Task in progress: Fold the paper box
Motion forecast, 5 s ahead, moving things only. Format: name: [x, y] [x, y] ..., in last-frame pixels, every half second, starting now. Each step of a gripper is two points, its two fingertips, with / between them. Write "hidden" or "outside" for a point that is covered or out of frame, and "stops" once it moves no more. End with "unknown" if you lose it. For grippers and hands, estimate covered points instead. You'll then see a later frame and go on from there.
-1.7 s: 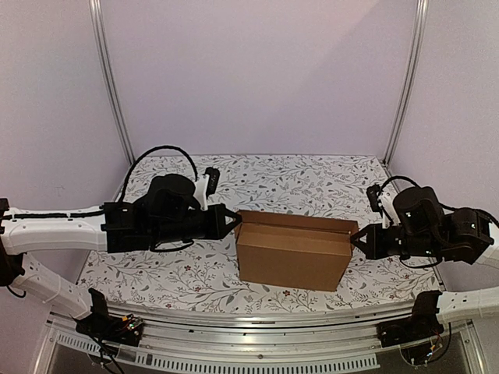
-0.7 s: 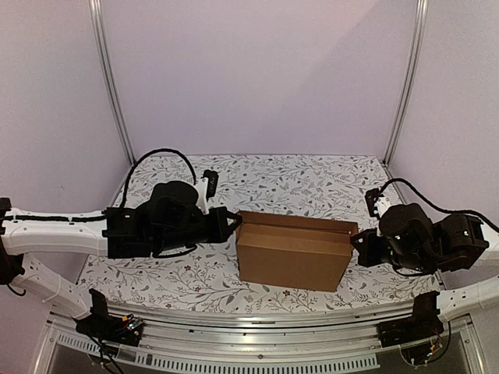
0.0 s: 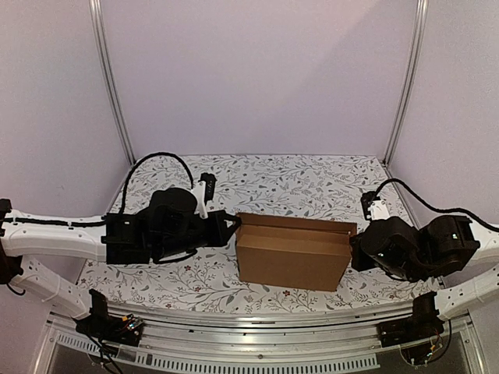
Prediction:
brown cardboard box: [294, 252] [293, 252] [292, 254] [289, 255] [287, 255] [286, 254] [286, 254] [279, 255] [275, 259] stops
robot's left gripper: [241, 228]/[241, 228] [241, 229]/[241, 229] [234, 246]/[242, 246] [231, 248]/[236, 249] [231, 247]/[231, 247] [233, 246]/[233, 246] [231, 242]/[242, 245] [222, 242]/[233, 246] [209, 240]/[224, 245] [212, 240]/[217, 241] [215, 241]/[215, 241]
robot's right gripper: [349, 243]/[349, 243] [349, 242]/[349, 242] [347, 242]/[347, 242] [344, 242]/[344, 242] [343, 243]/[343, 243] [342, 245]/[342, 245] [342, 245]/[342, 245] [335, 248]/[335, 248] [331, 249]/[331, 249] stops

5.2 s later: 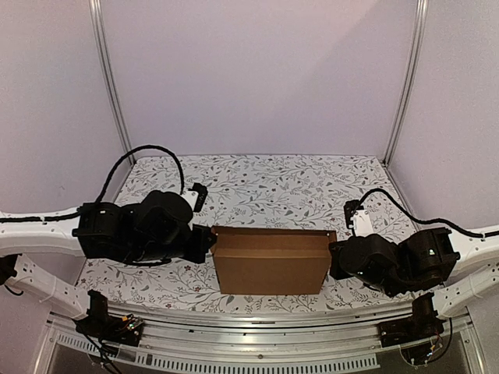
brown cardboard box: [273, 260] [273, 260] [273, 261] [273, 262] [271, 263] [270, 265] [266, 267] [264, 269] [275, 272] [287, 274] [290, 275]
robot's left gripper: [217, 242]/[217, 242] [218, 243]/[218, 243] [218, 245]/[218, 245] [217, 249]/[217, 249] [217, 252]/[217, 252] [213, 256]/[213, 256] [202, 261]/[202, 261] [207, 259]/[207, 259] [217, 259]/[217, 259] [229, 258]/[229, 258] [236, 257]/[236, 257]
robot's right gripper: [329, 249]/[329, 249] [329, 249]/[329, 249] [329, 249]/[329, 249] [329, 249]/[329, 249] [329, 249]/[329, 249] [326, 249]/[326, 249] [319, 252]/[319, 252] [311, 254]/[325, 252] [337, 243]/[354, 236] [301, 216]/[307, 213] [280, 239]/[280, 239]

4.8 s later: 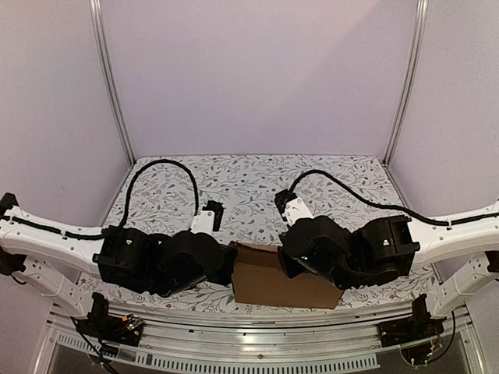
robot's left gripper: [235, 257]/[235, 257] [234, 259]/[244, 260] [208, 276]/[220, 282] [195, 248]/[196, 248] [228, 221]/[228, 221] [240, 227]/[240, 227] [226, 254]/[226, 254] [236, 213]/[236, 213] [231, 266]/[231, 266] [223, 250]/[223, 250] [206, 278]/[206, 278]
robot's right gripper: [281, 236]/[281, 236] [278, 247]/[278, 247] [276, 248]/[276, 248] [277, 248]/[277, 248] [277, 250]/[277, 250] [277, 250]/[277, 250] [276, 252]/[276, 252] [276, 252]/[276, 252] [272, 253]/[272, 253] [272, 252]/[272, 252] [280, 250]/[281, 249]

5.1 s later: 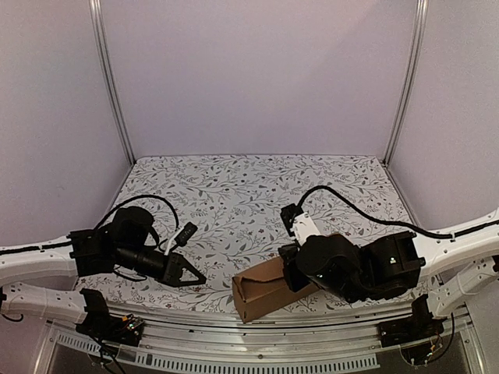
brown cardboard box: [289, 275] [289, 274] [288, 274] [287, 273] [279, 272] [265, 265] [255, 257] stops
robot's left gripper: [206, 281]/[206, 281] [208, 278]/[209, 279] [195, 232]/[212, 237] [232, 203]/[249, 206] [260, 232]/[271, 235] [253, 243]/[265, 248] [234, 234]/[252, 238] [213, 209]/[231, 214] [253, 209]/[256, 210] [253, 224]/[254, 224] [256, 226]/[256, 226]
robot's right gripper: [280, 250]/[282, 248] [284, 234]/[298, 225] [325, 231]/[358, 212] [343, 263]/[371, 250] [312, 282]/[331, 275] [285, 260]/[302, 255] [263, 234]/[279, 228] [271, 238]/[287, 229] [295, 212]/[303, 208] [311, 247]/[317, 237] [298, 281]/[299, 265]

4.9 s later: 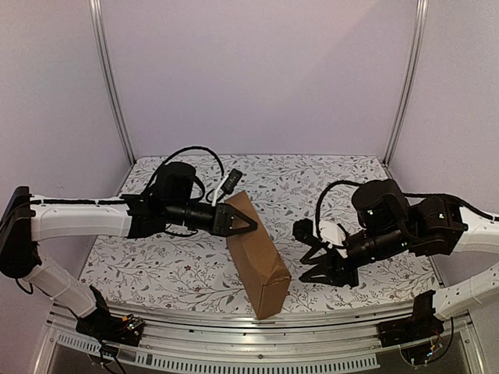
robot's left gripper: [256, 226]/[256, 226] [256, 226]/[256, 226] [256, 228]/[256, 228] [259, 229]/[260, 229] [264, 230]/[264, 230] [266, 232]/[267, 232] [264, 228]/[265, 228] [271, 229]/[273, 230] [283, 229]/[285, 229] stops
robot's right gripper: [301, 279]/[302, 263] [286, 282]/[285, 269] [281, 281]/[280, 275] [275, 279]/[275, 279] [272, 282]/[271, 282] [265, 286]/[265, 286] [265, 290]/[265, 290] [266, 286]/[266, 286] [265, 285]/[265, 285] [265, 297]/[266, 285] [282, 254]/[284, 246]

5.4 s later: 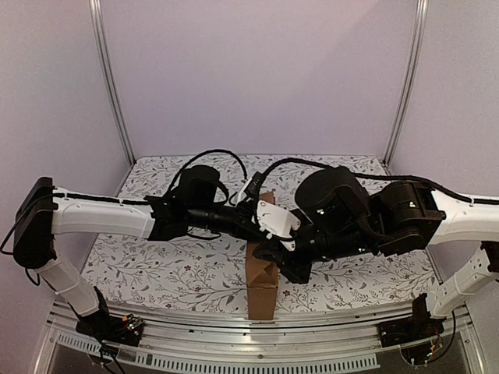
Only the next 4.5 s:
robot's right gripper: [255, 253]/[255, 253] [256, 271]/[256, 271] [255, 260]/[255, 260] [258, 273]/[258, 273] [254, 248]/[254, 248] [271, 272]/[271, 272] [282, 266]/[288, 258] [316, 279]/[329, 252] [296, 295]/[298, 273] [289, 290]/[289, 275]

